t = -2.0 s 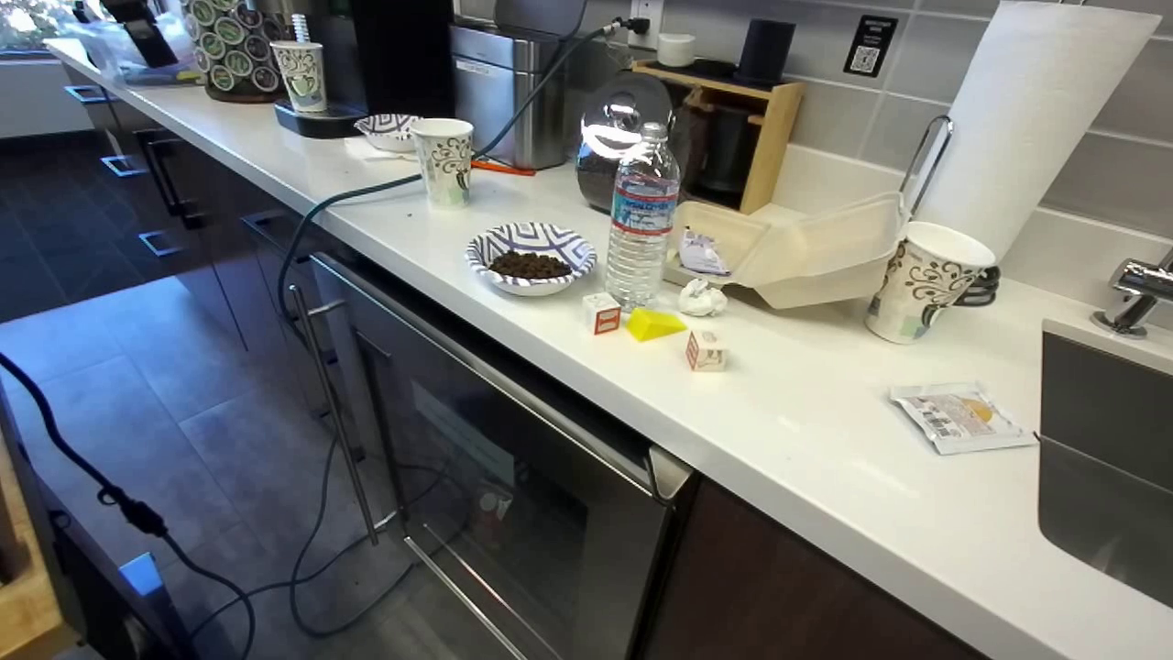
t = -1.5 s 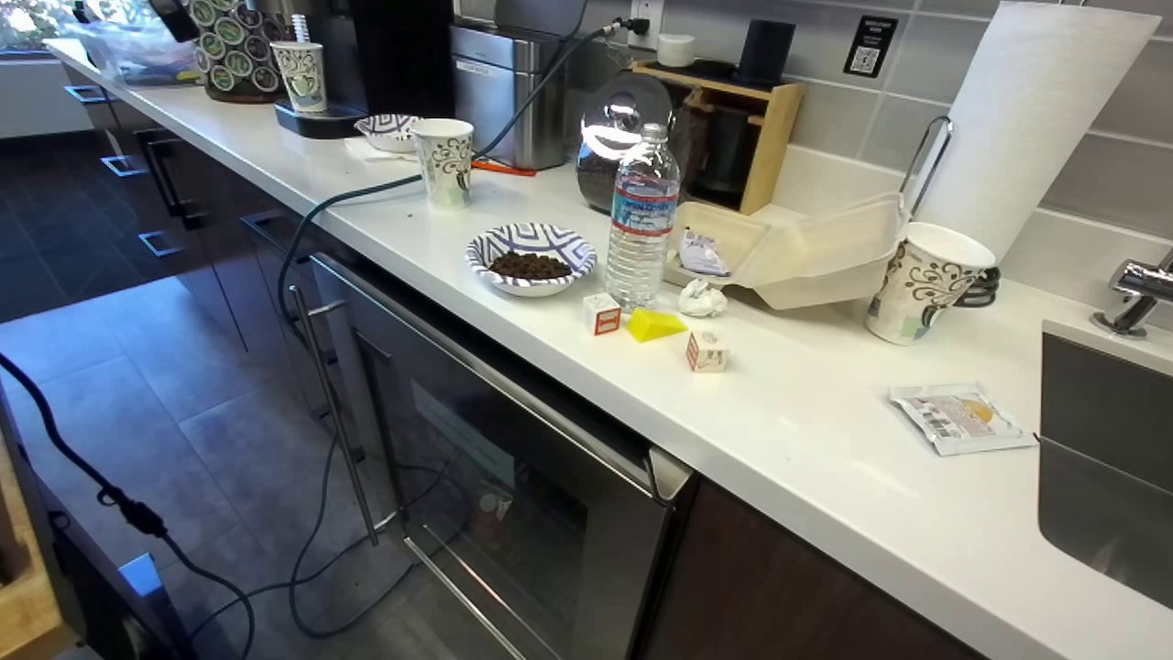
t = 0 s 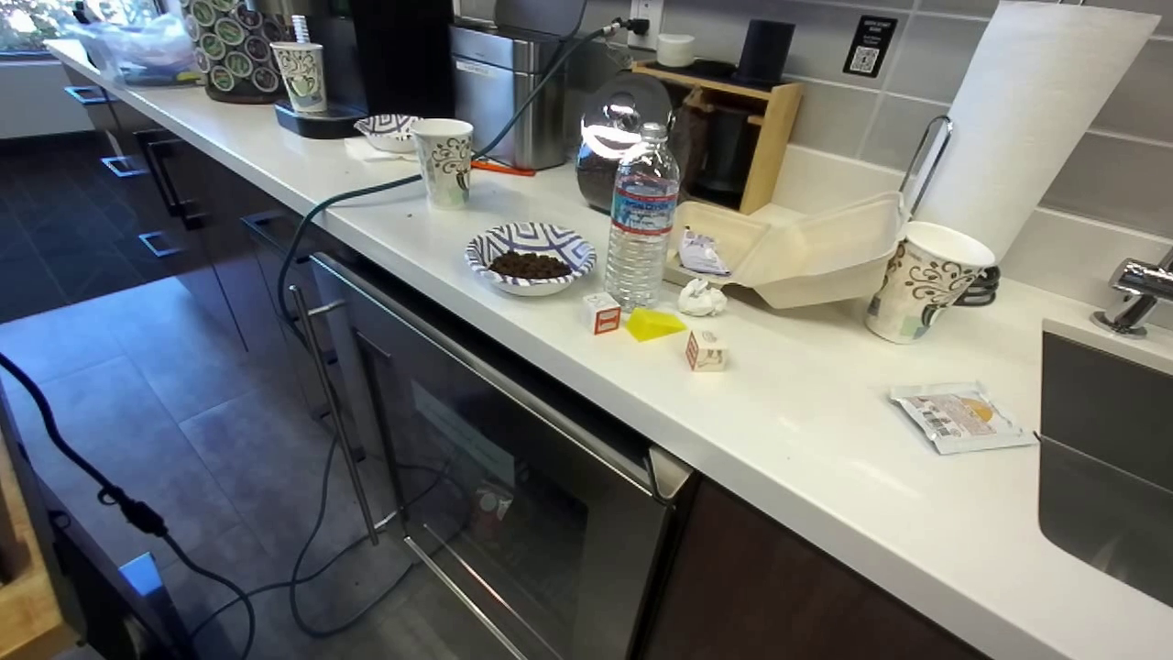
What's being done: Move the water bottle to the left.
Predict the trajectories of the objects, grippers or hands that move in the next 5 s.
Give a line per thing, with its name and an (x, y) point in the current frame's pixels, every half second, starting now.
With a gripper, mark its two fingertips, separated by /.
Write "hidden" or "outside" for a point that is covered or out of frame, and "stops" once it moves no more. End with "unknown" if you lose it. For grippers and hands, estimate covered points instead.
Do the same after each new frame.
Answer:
gripper: outside (475, 21)/(413, 22) (549, 102)/(480, 98) (562, 88)/(492, 89) (612, 134)/(545, 104) (620, 125)/(554, 91) (620, 120)/(554, 87) (623, 118)/(560, 90) (634, 130)/(571, 101) (651, 129)/(586, 102) (655, 138)/(595, 113)

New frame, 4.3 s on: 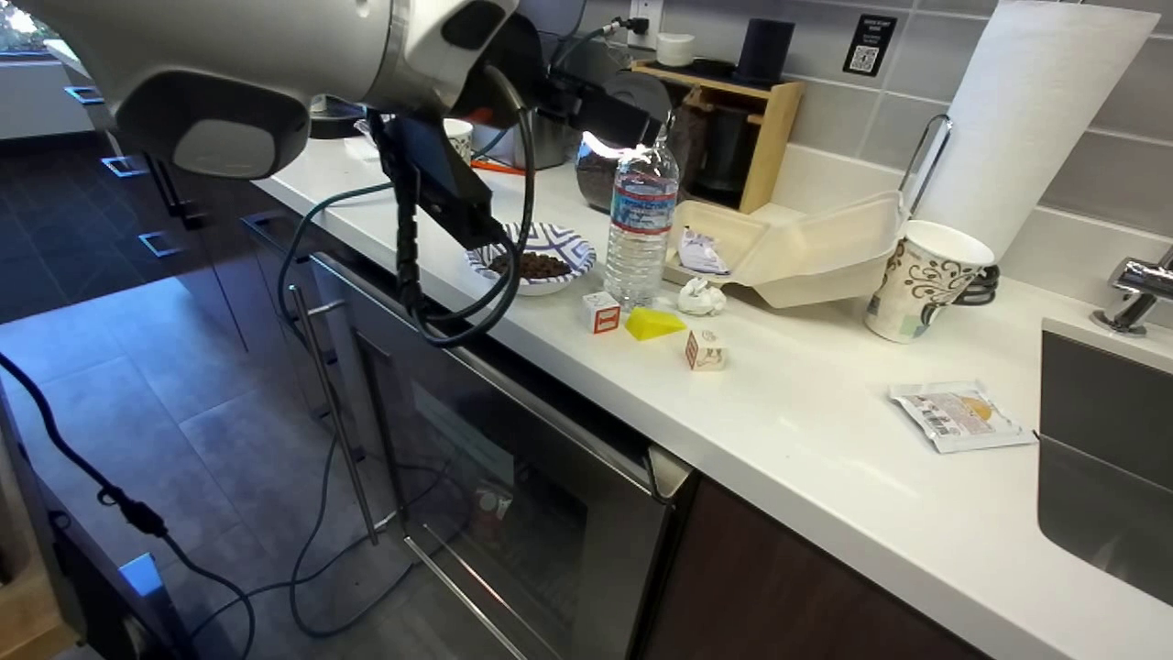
clear plastic water bottle: (642, 216) (642, 216) (642, 216) (642, 216) (642, 216) (642, 216) (642, 216) (643, 215) (650, 169) (575, 120) (511, 99)
gripper: (650, 135)/(585, 106) (652, 132)/(590, 108) (660, 147)/(602, 123) (663, 152)/(605, 129) (661, 137)/(601, 118) (672, 134)/(615, 117) (662, 143)/(632, 133) (662, 140)/(642, 134) (663, 80)/(640, 78) (579, 12)/(556, 19) outside

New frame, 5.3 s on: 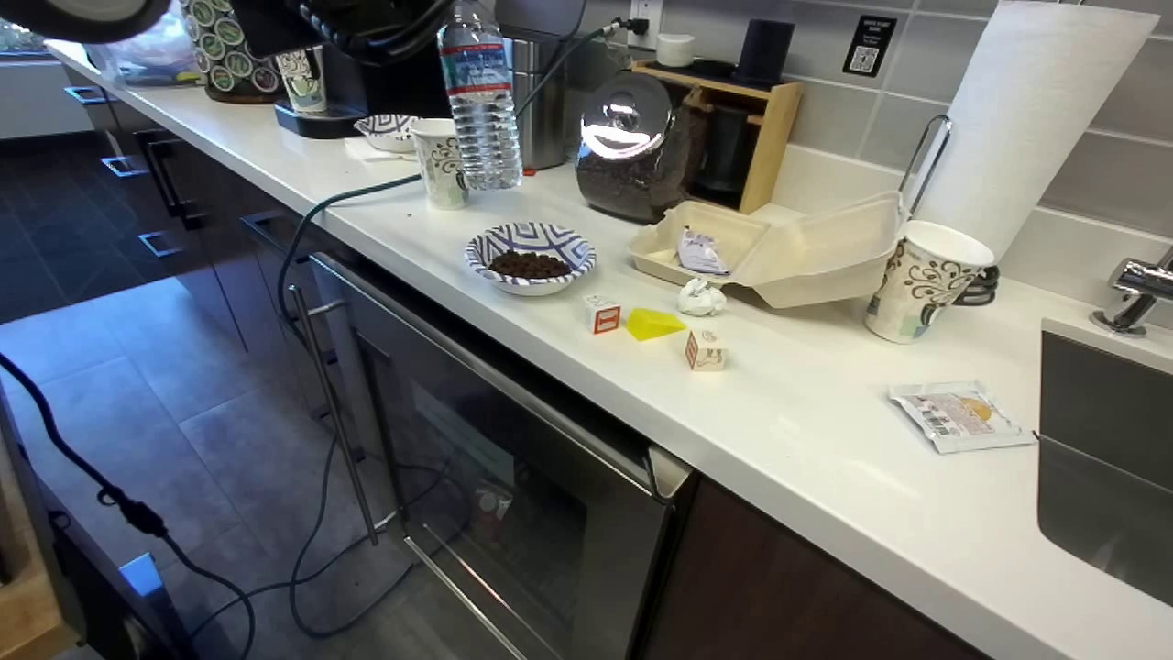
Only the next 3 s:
clear plastic water bottle: (480, 92) (481, 92) (473, 95) (446, 105) (435, 113) (440, 138) (444, 160)
gripper: outside outside outside (422, 16)/(399, 25) (417, 26)/(394, 34) (425, 43)/(402, 47) (448, 87)/(425, 86)

